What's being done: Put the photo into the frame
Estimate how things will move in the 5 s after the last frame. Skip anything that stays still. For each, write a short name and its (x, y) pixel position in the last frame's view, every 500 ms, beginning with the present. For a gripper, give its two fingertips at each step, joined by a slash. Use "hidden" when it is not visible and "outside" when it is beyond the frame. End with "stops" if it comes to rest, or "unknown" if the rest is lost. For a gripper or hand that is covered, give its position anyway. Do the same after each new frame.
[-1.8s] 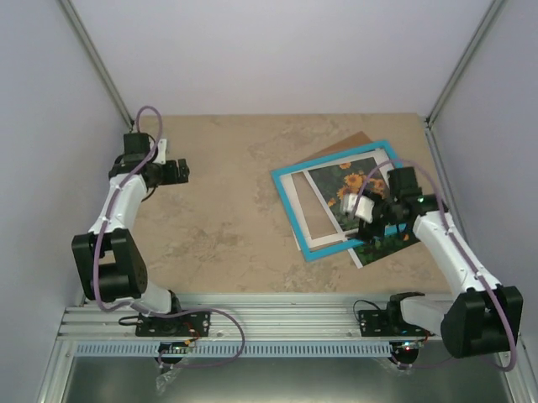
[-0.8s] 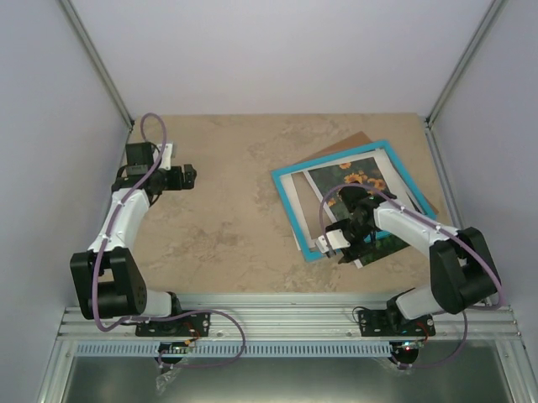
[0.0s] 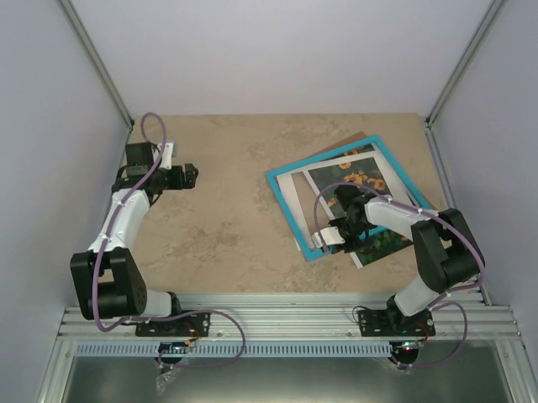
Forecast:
blue wooden picture frame: (351, 196) (338, 166) (316, 135) (295, 141) (279, 150) (272, 146) (269, 141) (248, 170) (218, 206) (213, 203) (217, 200)
robot's left gripper: (170, 172)/(198, 171) (178, 155)/(205, 165) (204, 128)/(228, 160) (218, 94)/(242, 121) (239, 105)/(248, 120) (235, 96)/(238, 102) (229, 74)/(232, 81) (187, 122)/(191, 126) (150, 205)/(155, 205) (136, 219)/(141, 218) (153, 208)/(158, 208)
robot's right gripper: (333, 251)/(330, 246) (322, 219)/(320, 213) (309, 195)/(306, 187) (292, 196)/(288, 188) (286, 198)/(282, 190) (297, 174)/(289, 142) (322, 136)/(345, 98) (331, 135)/(355, 107) (324, 163)/(343, 140) (326, 175)/(345, 159) (367, 172)/(386, 168)

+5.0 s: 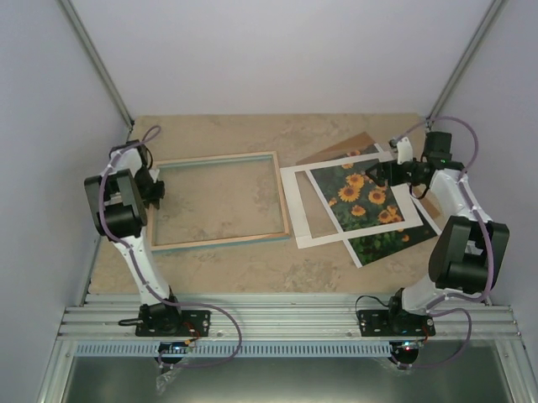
blue wooden picture frame: (217, 200) (232, 197) (238, 196) (236, 196) stops
clear glazing sheet: (354, 195) (367, 197) (373, 197) stops
white mat border: (349, 196) (364, 200) (371, 201) stops
sunflower photo: (370, 202) (381, 205) (388, 206) stops
brown backing board: (364, 191) (376, 192) (381, 192) stops
robot's left gripper: (153, 208)/(158, 208) (170, 201)/(175, 201) (174, 199)/(179, 199) (160, 172)/(183, 172) (277, 127)/(300, 131) (301, 150)/(324, 146) (300, 158)/(323, 152) (298, 158)/(321, 152) (299, 159)/(321, 151) (300, 159)/(322, 150) (304, 158)/(322, 146)
robot's right gripper: (366, 172)/(386, 168) (383, 177)/(403, 177) (384, 179)/(403, 180) (383, 179)/(402, 179) (386, 184)/(403, 183) (388, 191)/(405, 192) (390, 194)/(409, 194) (399, 195)/(419, 194) (400, 200)/(415, 199) (400, 199)/(414, 197) (399, 198)/(412, 196)

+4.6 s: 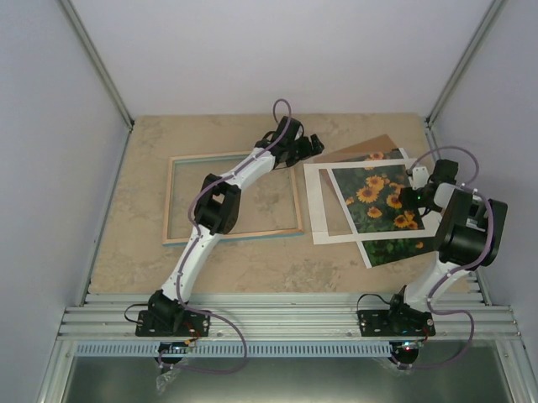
blue wooden picture frame: (233, 196) (233, 196) (233, 196) (233, 196) (233, 196) (233, 196) (233, 196) (233, 196) (233, 196) (242, 198) (253, 203)
clear glazing sheet: (373, 197) (372, 197) (370, 196) (363, 179) (293, 185) (236, 194) (234, 195) (232, 196) (233, 196) (242, 198) (253, 203)
white mat border: (371, 201) (369, 199) (368, 199) (364, 198) (364, 200) (364, 201) (364, 201) (364, 201) (364, 201) (371, 201) (383, 202)
robot's left gripper: (301, 159)/(322, 150) (308, 156)/(322, 147) (314, 158)/(314, 158) (319, 135)/(319, 135) (252, 142)/(252, 142) (224, 169)/(224, 169) (220, 170)/(220, 170) (217, 166)/(217, 166) (169, 167)/(169, 167) (165, 175)/(165, 175) (183, 177)/(183, 177)
robot's right gripper: (400, 199)/(413, 197) (398, 198)/(411, 196) (397, 197)/(409, 195) (395, 186)/(417, 181) (389, 179)/(405, 176) (356, 187)/(367, 187) (333, 189)/(343, 190) (319, 190)/(319, 190) (274, 179)/(274, 179) (268, 190)/(268, 190) (286, 194)/(286, 194)

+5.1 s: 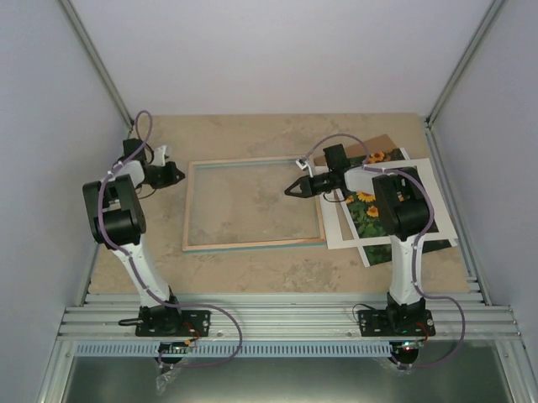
robot's left gripper: (182, 176)/(183, 176) (165, 180)/(178, 175) (167, 189)/(180, 184) (168, 189)/(182, 184) (170, 189)/(183, 183) stops
robot's right gripper: (286, 192)/(286, 192) (290, 193)/(290, 193) (296, 192)/(296, 192) (299, 192)/(299, 192) (302, 192)/(302, 192) (304, 191)/(304, 191) (301, 193)/(302, 193) (299, 196)/(300, 196) stops

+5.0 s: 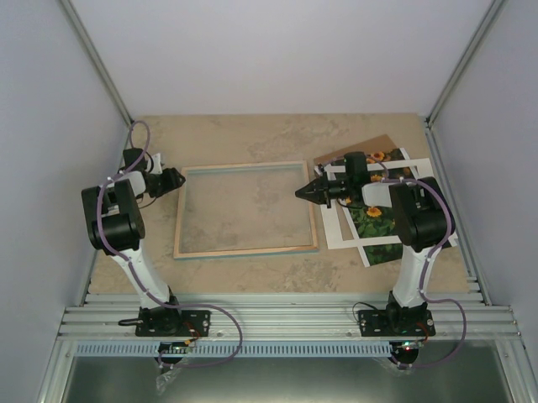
robot's left gripper: (172, 186)/(185, 179) (172, 186)/(185, 179) (171, 187)/(186, 179) (151, 173)/(176, 165) (146, 174)/(173, 167) (143, 173)/(171, 168) (144, 173)/(172, 170) (144, 176)/(173, 174) (149, 188)/(176, 185) (154, 198)/(178, 194) (148, 189)/(177, 187)
robot's right gripper: (296, 194)/(296, 194) (297, 195)/(297, 195) (295, 189)/(306, 195) (298, 185)/(311, 182) (286, 205)/(295, 199) (293, 207)/(300, 198) (302, 222)/(303, 217) (301, 214)/(303, 208) (308, 207)/(310, 202) (301, 216)/(302, 211) (300, 211)/(304, 199)

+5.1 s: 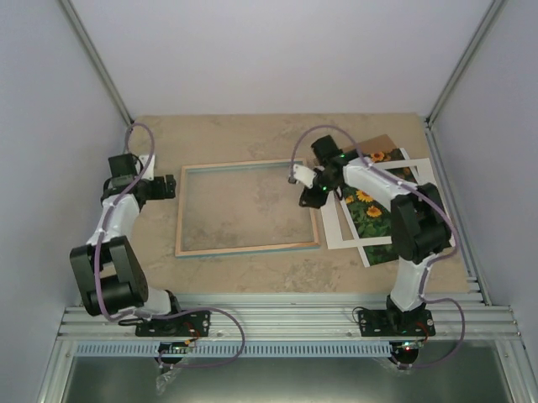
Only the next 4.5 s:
robot's left gripper: (146, 183)/(175, 182) (159, 160)/(187, 164) (181, 168)/(207, 175) (188, 168)/(213, 174) (231, 169)/(254, 175) (260, 163)/(281, 169) (320, 165)/(343, 163) (310, 167)/(333, 161) (317, 169)/(337, 164) (328, 159)/(328, 159)
robot's right gripper: (301, 205)/(306, 190) (346, 156)/(367, 137) (353, 167)/(367, 162) (330, 172)/(340, 172) (333, 185)/(343, 182) (359, 208)/(365, 193) (371, 188)/(382, 179) (371, 189)/(382, 181) stops

